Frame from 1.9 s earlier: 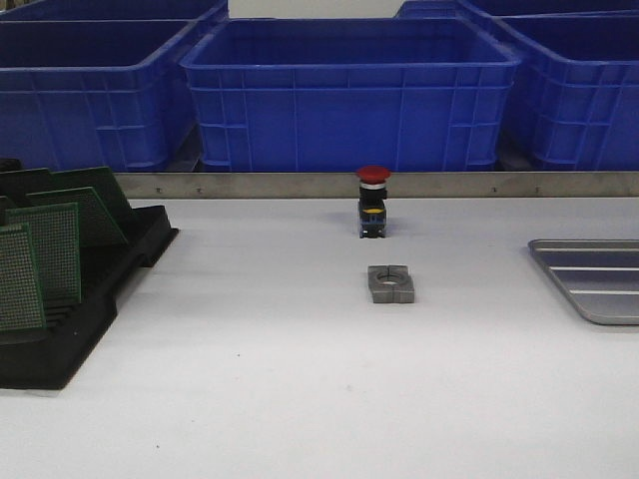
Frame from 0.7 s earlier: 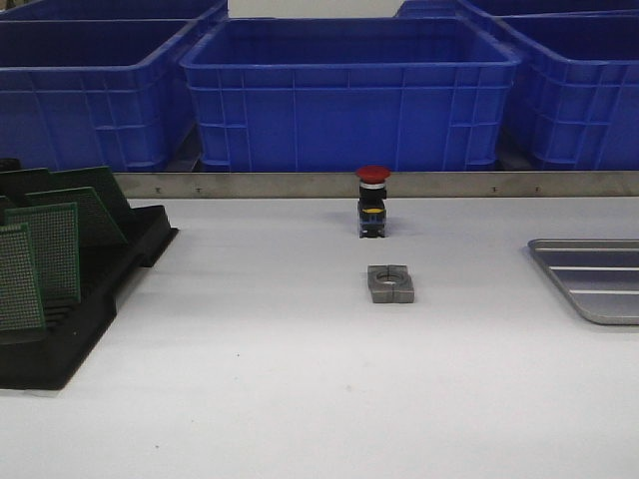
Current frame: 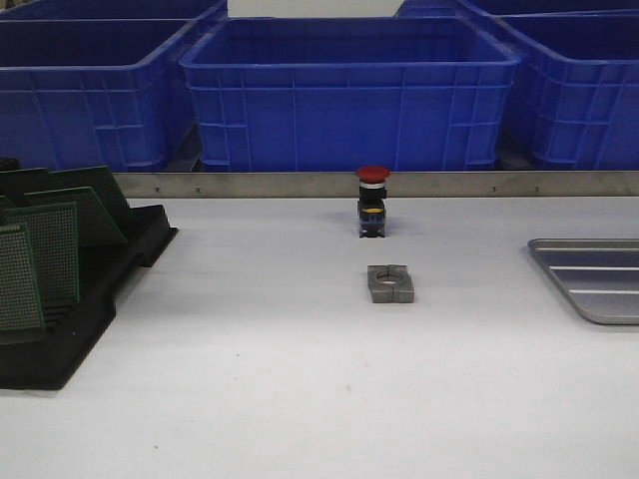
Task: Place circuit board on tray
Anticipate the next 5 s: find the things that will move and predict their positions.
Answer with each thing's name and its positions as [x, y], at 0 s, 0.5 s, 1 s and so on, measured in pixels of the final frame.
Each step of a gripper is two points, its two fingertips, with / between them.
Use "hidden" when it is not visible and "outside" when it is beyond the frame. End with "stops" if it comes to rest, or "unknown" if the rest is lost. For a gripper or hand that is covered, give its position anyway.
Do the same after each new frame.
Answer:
green circuit board: [3, 212] [3, 212] [3, 212] [3, 212] [18, 176] [43, 120] [156, 87] [287, 141] [307, 151] stops
robot's left gripper: outside outside outside outside outside outside [128, 72]/[128, 73] [261, 141]/[261, 142] [267, 141]/[266, 142] stops
robot's right gripper: outside outside outside outside outside outside outside outside outside outside [599, 61]/[628, 57]

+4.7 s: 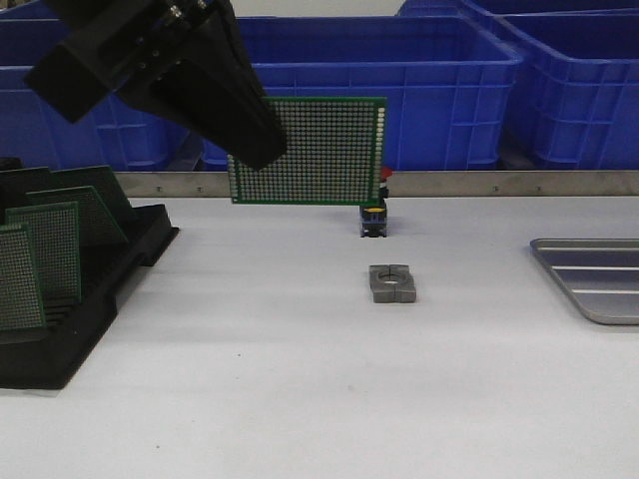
green circuit board: [307, 151] [307, 150] [306, 154] [362, 148] [493, 165] [608, 261] [611, 282] stops
robot's left gripper: [267, 141]/[267, 142] [267, 141]/[267, 142] [268, 140]/[268, 141] [277, 124]/[273, 152] [220, 86]/[221, 126] [211, 83]/[214, 121] [70, 66]/[68, 108] [50, 117]/[42, 150] [71, 138]/[65, 167] [83, 178]/[78, 203] [75, 188]/[75, 189]
robot's right gripper: outside [498, 63]/[520, 50] [329, 138]/[348, 122] [332, 132]/[333, 132] [550, 141]/[551, 142] [613, 225]/outside [623, 143]/outside [628, 111]/outside [632, 111]/outside [632, 111]/outside [636, 110]/outside

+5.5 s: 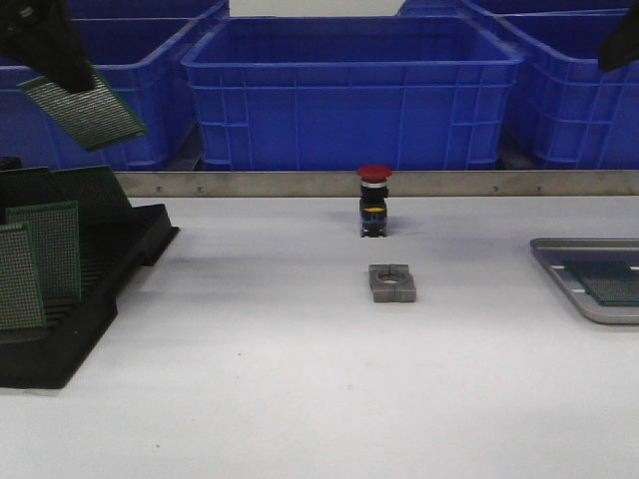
green circuit board: [83, 107] [158, 107] [233, 108] [321, 118] [427, 142] [533, 167] [629, 227] [621, 289] stops
robot's left gripper: [73, 78]/[73, 79] [213, 72]/[213, 73] [265, 57]/[265, 58] [272, 66]/[272, 67] [272, 44]/[272, 69] [204, 45]/[206, 71] [206, 48]/[207, 73] [182, 36]/[186, 58] outside outside outside
robot's right gripper: [636, 61]/outside outside [348, 71]/[380, 41] [327, 120]/[341, 112] [338, 115]/[338, 115] [543, 176]/[544, 176] outside outside outside outside outside

